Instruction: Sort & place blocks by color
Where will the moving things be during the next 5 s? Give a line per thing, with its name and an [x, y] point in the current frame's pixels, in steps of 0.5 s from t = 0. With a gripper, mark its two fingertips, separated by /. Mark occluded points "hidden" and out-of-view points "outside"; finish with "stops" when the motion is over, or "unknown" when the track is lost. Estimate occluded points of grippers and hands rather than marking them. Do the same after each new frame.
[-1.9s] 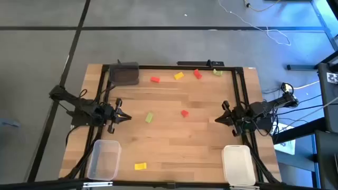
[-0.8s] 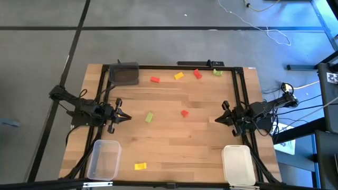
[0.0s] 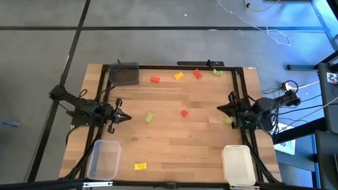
robot's left gripper: [132, 118]/[131, 119] [132, 118]/[131, 119] [132, 117]/[132, 118] [131, 111]/[131, 112] stops
robot's right gripper: [217, 107]/[217, 106] [214, 100]/[214, 100] [210, 107]/[212, 105] [190, 113]/[192, 108] [186, 115]/[190, 112] [183, 115]/[188, 112] [184, 114]/[188, 111] [184, 115]/[188, 112] [184, 115]/[188, 112] [182, 116]/[186, 113] [181, 117]/[184, 113]

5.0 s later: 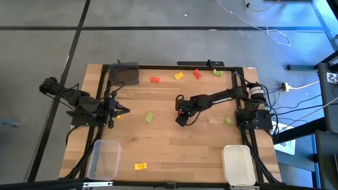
red block: [181, 113] [181, 113] [178, 112] hidden hidden hidden [229, 162] [232, 161] [232, 160] [232, 161] hidden
robot's left gripper: [131, 111]/[130, 112] [131, 111]/[130, 112] [130, 111]/[130, 112] [130, 113]/[130, 114] [130, 113]/[130, 114] [132, 113]/[132, 114] [136, 116]/[136, 117] [135, 114]/[135, 115] [136, 109]/[136, 110] stops
robot's right gripper: [181, 117]/[184, 113] [181, 116]/[183, 112] [178, 116]/[180, 112] [182, 118]/[184, 114] [204, 133]/[206, 128] [216, 152]/[218, 147] [228, 165]/[231, 161] [235, 165]/[238, 160] [234, 162]/[237, 157] [235, 166]/[239, 158] [215, 159]/[218, 149]

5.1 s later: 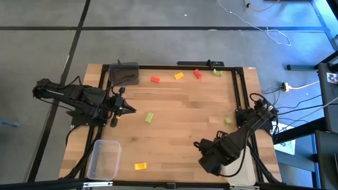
robot's left gripper: [136, 111]/[136, 112] [137, 101]/[137, 102] [130, 94]/[130, 94] [114, 100]/[115, 101] [112, 105]/[114, 106] [112, 104]/[114, 105] [113, 103]/[114, 104] [111, 106]/[114, 106] [109, 107]/[118, 109] [109, 106]/[119, 107] [115, 110]/[124, 110]
robot's right gripper: [212, 158]/[215, 148] [198, 135]/[202, 127] [191, 112]/[196, 103] [184, 105]/[187, 96] [175, 101]/[178, 93] [163, 109]/[163, 99] [157, 107]/[158, 97] stops

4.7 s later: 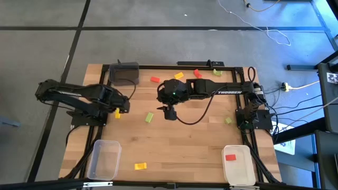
yellow block: [118, 113] [118, 113] [118, 113] [118, 113] [118, 113] [118, 113] [119, 113] [121, 113] [123, 114] [126, 107] [128, 91]
robot's left gripper: [113, 111]/[123, 111] [114, 111]/[123, 111] [113, 111]/[122, 110] [112, 112]/[122, 112] [113, 111]/[122, 112] [113, 112]/[122, 111] [113, 111]/[122, 110] [117, 113]/[121, 113] [120, 112]/[123, 112] [123, 105]/[126, 105] [129, 88]/[132, 89]
robot's right gripper: [157, 109]/[157, 99] [157, 109]/[157, 99] [156, 110]/[155, 100] [156, 110]/[155, 100] [156, 110]/[155, 100] [156, 110]/[155, 100] [156, 110]/[155, 100] [156, 110]/[155, 100] [156, 110]/[155, 100] [156, 108]/[155, 99] [156, 98]/[157, 89]

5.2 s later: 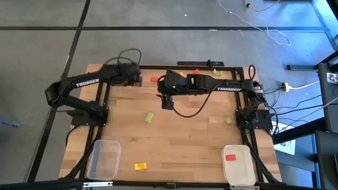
yellow block: [128, 83] [128, 74] [128, 76] stops
robot's left gripper: [128, 79]/[131, 80] [128, 72]/[130, 72] [129, 75]/[133, 75] [128, 73]/[133, 73] [133, 80]/[136, 82] [131, 96]/[133, 100] [127, 95]/[130, 98] [125, 95]/[127, 99] stops
robot's right gripper: [157, 94]/[158, 85] [157, 93]/[159, 83] [157, 93]/[159, 83] [157, 93]/[159, 83] [158, 93]/[160, 83] [162, 95]/[164, 86] [164, 98]/[162, 90] [155, 113]/[150, 107] [150, 122]/[144, 117] stops

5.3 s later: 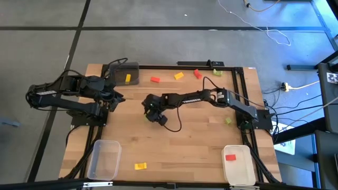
robot's right gripper: [151, 119]/[146, 114] [151, 118]/[148, 115] [148, 117]/[147, 113] [146, 112]/[145, 108] [146, 110]/[145, 106] [146, 111]/[145, 107] [147, 114]/[146, 110] [147, 114]/[146, 110] [148, 114]/[147, 110] [146, 122]/[144, 118] [147, 115]/[145, 111]

